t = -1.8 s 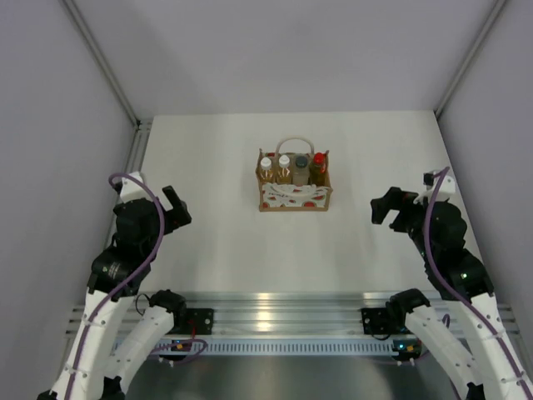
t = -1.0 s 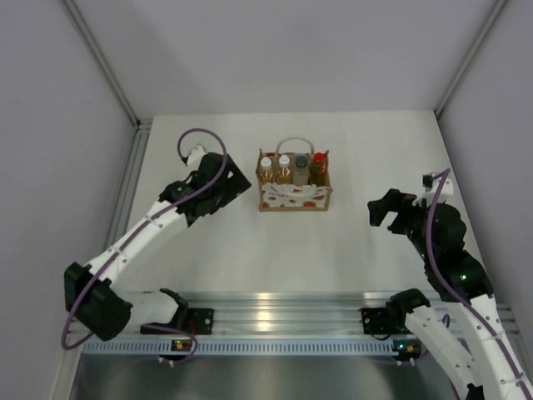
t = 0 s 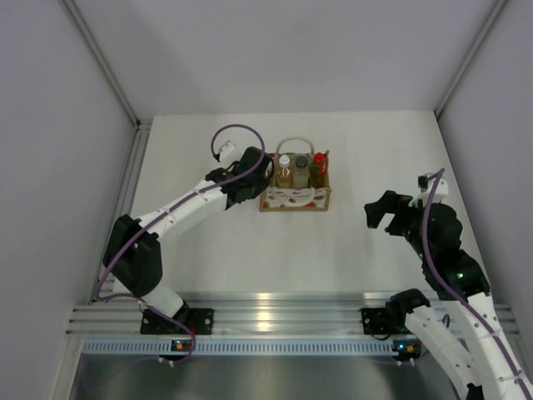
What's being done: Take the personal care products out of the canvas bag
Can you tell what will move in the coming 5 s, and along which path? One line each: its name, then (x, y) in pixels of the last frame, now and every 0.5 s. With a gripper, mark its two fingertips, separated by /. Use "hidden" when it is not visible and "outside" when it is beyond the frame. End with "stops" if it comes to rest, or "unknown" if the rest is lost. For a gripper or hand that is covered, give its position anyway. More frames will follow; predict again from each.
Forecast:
yellow bottle with red cap: (317, 175) (318, 176) (319, 176) (319, 177) (319, 177) (320, 174) (329, 161) (344, 163) (348, 207) (314, 248) (305, 250)
robot's right gripper: (366, 205)/(395, 209) (339, 182)/(356, 183) (319, 159)/(334, 158) (316, 158)/(324, 157) (316, 157)/(324, 156) (317, 157)/(325, 156) (326, 145)/(335, 144) (355, 126)/(365, 125) (356, 185)/(365, 184) (312, 233)/(319, 227) (299, 236)/(306, 229)

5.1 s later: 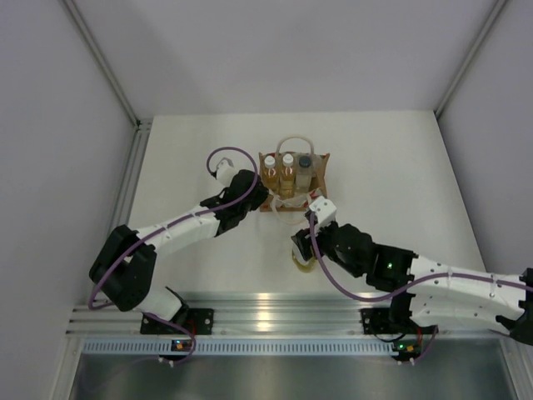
clear bottle with dark cap: (304, 177) (304, 177) (304, 177) (305, 177) (306, 177) (308, 175) (319, 166) (351, 154) (381, 179) stops
robot's right gripper: (293, 236)/(307, 223) (318, 170)/(338, 166) (296, 162)/(316, 159) (298, 167)/(315, 165) (300, 166)/(312, 165) (302, 168)/(315, 166) (310, 156)/(323, 154) (356, 135)/(371, 135) (389, 168)/(403, 170) (379, 163)/(391, 164) (363, 158)/(392, 161)

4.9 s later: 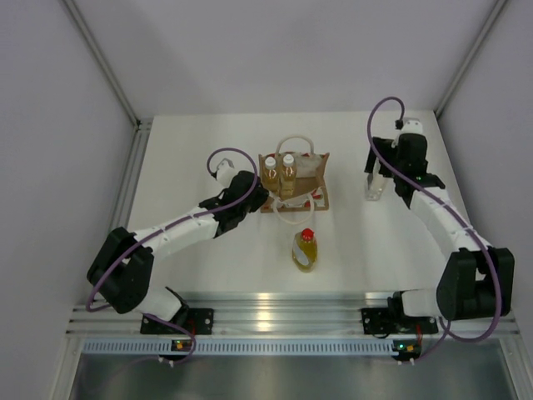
amber bottle with white cap: (288, 177) (288, 177) (288, 177) (288, 177) (289, 179) (295, 175) (316, 168) (351, 179) (363, 197) (356, 198) (356, 198)
robot's right gripper: (368, 160)/(397, 163) (305, 166)/(334, 162) (283, 157)/(301, 154) (279, 164)/(296, 162) (281, 172)/(295, 170) (288, 171)/(301, 168) (301, 154)/(317, 151) (363, 155)/(380, 155) (358, 189)/(372, 189) (348, 191)/(363, 189) (339, 169)/(364, 167)

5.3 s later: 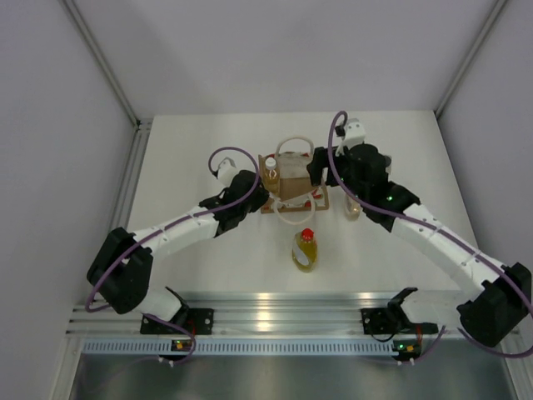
amber bottle with white cap: (271, 178) (270, 179) (270, 179) (270, 179) (270, 179) (270, 179) (270, 179) (272, 180) (277, 179) (291, 171) (330, 172)
robot's left gripper: (267, 193)/(268, 192) (266, 193)/(267, 192) (263, 195)/(265, 193) (263, 194)/(264, 193) (263, 194)/(264, 193) (263, 194)/(264, 193) (263, 194)/(264, 193) (263, 195)/(264, 194) (263, 195)/(264, 194) (263, 195)/(265, 194) (254, 207)/(272, 190)
robot's right gripper: (308, 166)/(332, 160) (266, 168)/(287, 163) (259, 168)/(278, 164) (259, 169)/(277, 165) (258, 163)/(277, 159) (260, 167)/(280, 163) (262, 175)/(280, 172) (265, 176)/(278, 173) (271, 178)/(284, 174) (279, 157)/(294, 153) (328, 157)/(345, 152)

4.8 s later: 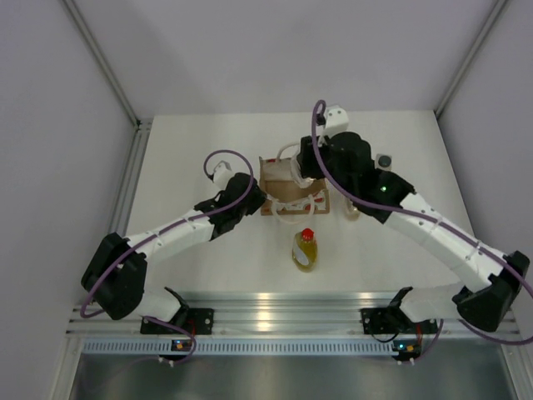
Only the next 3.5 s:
amber bottle with white cap: (305, 167) (369, 179) (386, 213) (384, 226) stops
robot's left gripper: (262, 197)/(266, 193) (250, 201)/(270, 184) (215, 183)/(243, 170) (165, 203)/(198, 193) (154, 210)/(186, 197) (139, 212)/(170, 196) (118, 214)/(152, 201) (116, 227)/(152, 218)
robot's right gripper: (299, 156)/(315, 151) (364, 174)/(382, 172) (397, 201)/(414, 204) (381, 217)/(395, 220) (371, 208)/(397, 212) (392, 182)/(428, 185) (418, 206)/(459, 209) (424, 226)/(465, 226)

